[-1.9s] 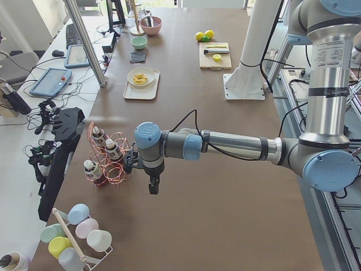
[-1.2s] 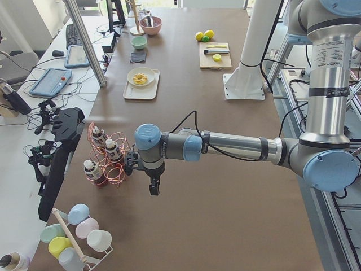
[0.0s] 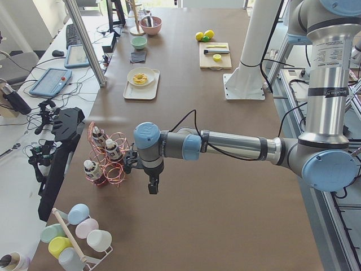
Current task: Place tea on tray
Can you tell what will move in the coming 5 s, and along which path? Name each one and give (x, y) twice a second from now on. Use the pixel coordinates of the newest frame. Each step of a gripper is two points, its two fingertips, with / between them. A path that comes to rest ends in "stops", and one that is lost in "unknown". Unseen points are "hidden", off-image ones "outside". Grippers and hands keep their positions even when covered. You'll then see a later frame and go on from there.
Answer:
robot's left gripper: (156, 192)/(159, 172) (155, 191)/(158, 172) (150, 185)/(154, 167) (140, 175)/(146, 157) (138, 168)/(144, 150) (134, 156)/(142, 140) (132, 141)/(140, 126) (130, 133)/(136, 118) (127, 141)/(130, 126) (123, 144)/(127, 129) (117, 145)/(120, 131)

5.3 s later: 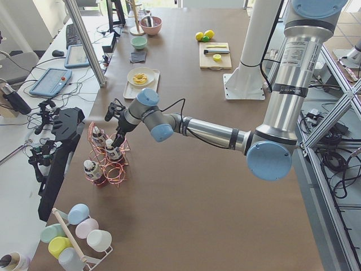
tea bottle with white cap: (115, 153) (115, 153) (115, 153) (114, 153) (114, 146) (113, 140) (112, 133) (116, 121) (133, 103) (150, 86) (162, 76)
tea bottle with white cap: (95, 172) (95, 172) (95, 172) (95, 172) (97, 172) (100, 171) stops
robot's left gripper: (113, 146)/(117, 132) (107, 148)/(111, 136) (106, 148)/(109, 137) (106, 146)/(108, 140) (105, 143)/(107, 138) (100, 137)/(101, 131) (99, 122)/(100, 117) (105, 108)/(106, 102) (126, 94)/(126, 89) (146, 72)/(146, 69) (160, 64)/(160, 60)

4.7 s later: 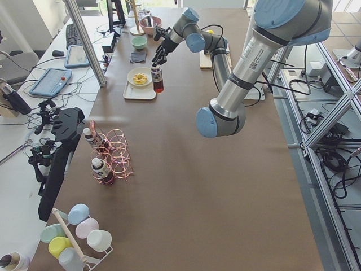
tea bottle with white cap: (157, 78) (166, 73) (174, 69) (176, 71) (177, 72) stops
robot's left gripper: (153, 67)/(153, 64) (165, 61)/(165, 58) (172, 58)/(172, 55) (174, 60)/(174, 57) (176, 62)/(176, 59) (176, 63)/(177, 60) (177, 64)/(177, 61) (178, 62)/(179, 54) (172, 58)/(173, 48) (153, 67)/(156, 56) (141, 79)/(144, 69)

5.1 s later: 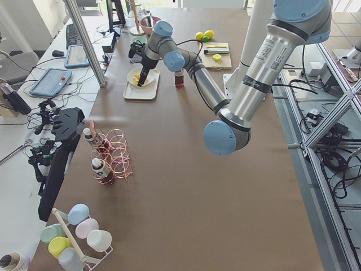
robot's left gripper: (139, 87)/(143, 76) (130, 123)/(137, 110) (132, 157)/(139, 141) (136, 178)/(144, 160) (137, 189)/(146, 170) (140, 201)/(147, 180) (146, 192)/(152, 172) (146, 188)/(151, 168) stops
robot's right gripper: (174, 5)/(173, 0) (172, 6)/(171, 2) (168, 16)/(167, 11) (167, 29)/(166, 24) (173, 38)/(171, 34) (177, 44)/(176, 39) (180, 51)/(179, 44) (180, 58)/(180, 51) (179, 63)/(179, 55) (177, 66)/(177, 59) (178, 66)/(178, 59)

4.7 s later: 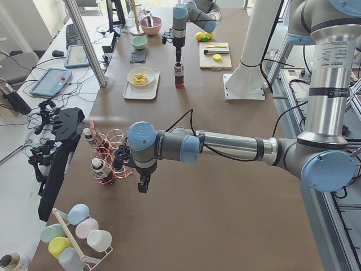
tea bottle with white cap: (179, 74) (179, 74) (179, 74) (179, 74) (179, 74) (174, 71) (169, 67) (162, 67) (149, 73) (141, 78) (139, 80)
robot's left gripper: (145, 189)/(151, 168) (145, 188)/(150, 168) (145, 189)/(150, 169) (145, 190)/(150, 170) (145, 190)/(151, 170) (145, 190)/(150, 170) (143, 190)/(149, 170) (142, 191)/(147, 171) (140, 194)/(146, 174) (137, 197)/(143, 177) (135, 197)/(142, 177)
robot's right gripper: (177, 67)/(177, 59) (179, 65)/(178, 58) (179, 65)/(179, 58) (179, 65)/(179, 59) (178, 64)/(178, 59) (177, 63)/(178, 60) (173, 54)/(173, 51) (157, 56)/(158, 53) (142, 64)/(143, 61) (136, 68)/(137, 65) (136, 70)/(137, 67)

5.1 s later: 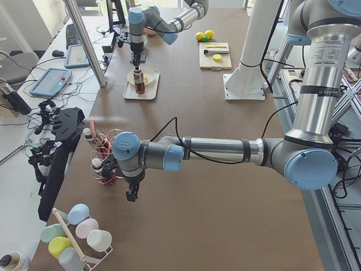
robot's right gripper: (136, 70)/(137, 67) (137, 72)/(138, 68) (136, 73)/(138, 64) (136, 62)/(139, 54) (150, 40)/(151, 32) (165, 21)/(163, 12) (171, 12)/(168, 5) (170, 11)/(169, 5) (170, 5)/(170, 1) stops

